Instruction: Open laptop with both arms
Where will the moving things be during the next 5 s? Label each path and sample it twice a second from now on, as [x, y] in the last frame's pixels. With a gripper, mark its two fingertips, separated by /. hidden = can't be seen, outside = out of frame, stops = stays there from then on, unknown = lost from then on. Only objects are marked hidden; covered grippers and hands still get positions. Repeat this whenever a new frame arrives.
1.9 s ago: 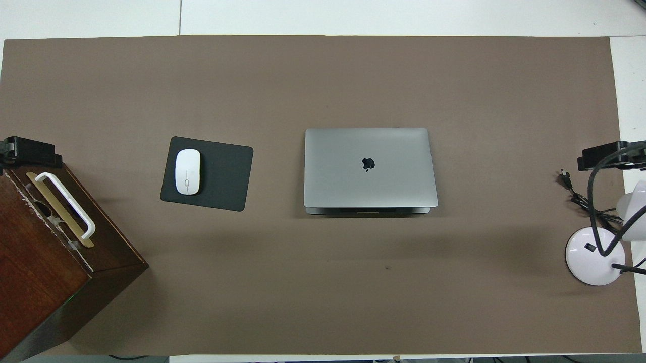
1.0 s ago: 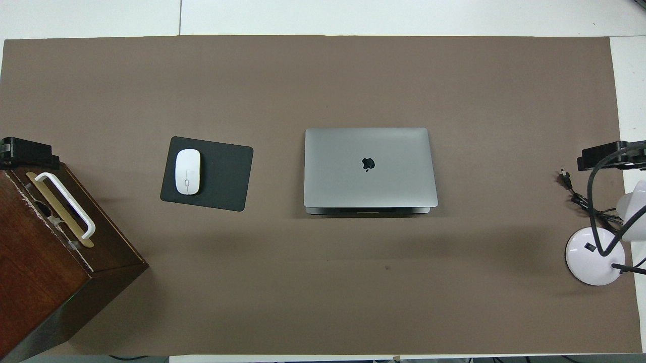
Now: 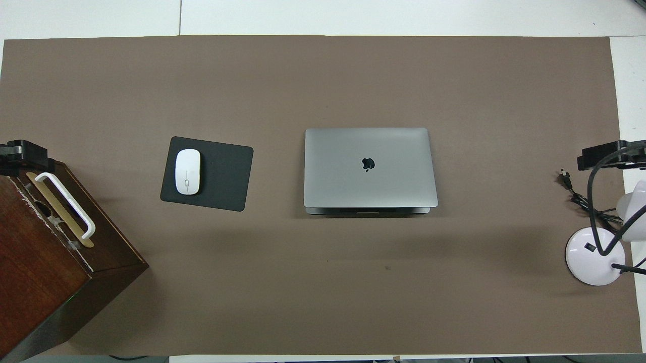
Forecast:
robot's left gripper: [49, 164]/[13, 169] [32, 167]/[32, 167] [63, 169]/[62, 169] [129, 175]/[129, 175] [178, 202]/[177, 202] [221, 215]/[220, 215] [249, 216]/[249, 216] [276, 215]/[275, 215] [285, 214]/[285, 213] [298, 209]/[297, 209] [307, 205]/[306, 205]
robot's right gripper: [641, 162]/[583, 163] [641, 160]/[583, 161] [639, 158]/[581, 158] [611, 140]/[559, 140] [556, 134]/[516, 122] [473, 156]/[442, 141] [415, 190]/[392, 175] [399, 217]/[388, 194] [401, 229]/[391, 205] [401, 229]/[387, 207] [401, 230]/[386, 208]

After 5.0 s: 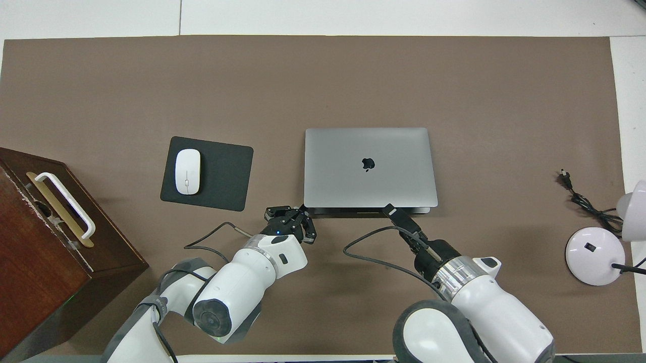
silver laptop: [370, 170] [370, 170] [370, 170] [370, 170] [370, 170] [370, 170] [371, 170] [371, 170] [370, 166] [370, 154] [370, 152]
robot's right gripper: [401, 230]/[386, 208] [400, 227]/[384, 205] [400, 219]/[384, 196] [398, 215]/[382, 191] [396, 207]/[380, 184] [396, 198]/[380, 174] [383, 177]/[367, 152] [380, 148]/[367, 120] [388, 124]/[377, 93] [394, 103]/[386, 70] [399, 95]/[392, 61]

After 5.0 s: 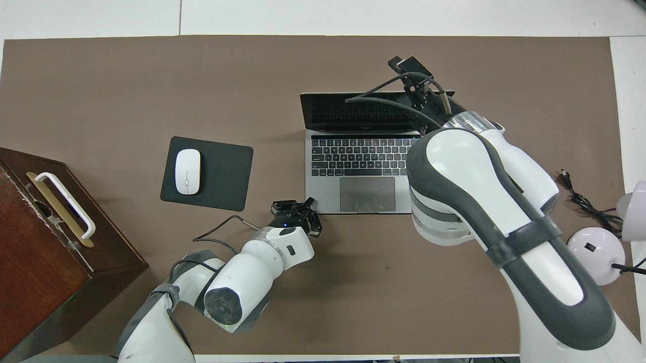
robot's left gripper: [312, 200]/[311, 199] [312, 200]/[311, 199] [314, 199]/[314, 199] [318, 195]/[318, 195] [315, 188]/[315, 188] [305, 181]/[304, 181] [279, 179]/[278, 179] [227, 187]/[226, 187] [154, 196]/[153, 196] [117, 197]/[90, 193] [81, 196]/[30, 193]
robot's right gripper: [400, 95]/[392, 61] [360, 103]/[351, 68] [344, 92]/[336, 53] [385, 53]/[372, 15] [444, 28]/outside [495, 24]/outside [564, 34]/[526, 18] [617, 74]/[565, 76] outside/[610, 156] outside/[627, 215] [640, 216]/[585, 208]

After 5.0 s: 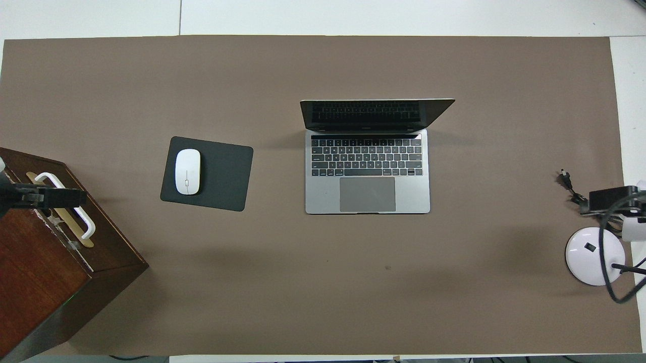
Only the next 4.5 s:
robot's left gripper: [81, 196]/[31, 193] [54, 182]/[0, 181] [29, 166]/outside [48, 164]/outside [59, 165]/[5, 169] [57, 172]/[4, 176] [53, 172]/outside stops
robot's right gripper: [641, 217]/[587, 209] [612, 200]/[558, 190] [602, 189]/[548, 182] [603, 182]/[548, 176] [625, 167]/[567, 162] [631, 163]/[572, 159] [626, 172]/[569, 167] [617, 178]/[561, 173] [624, 177]/[567, 172] [628, 177]/[570, 172]

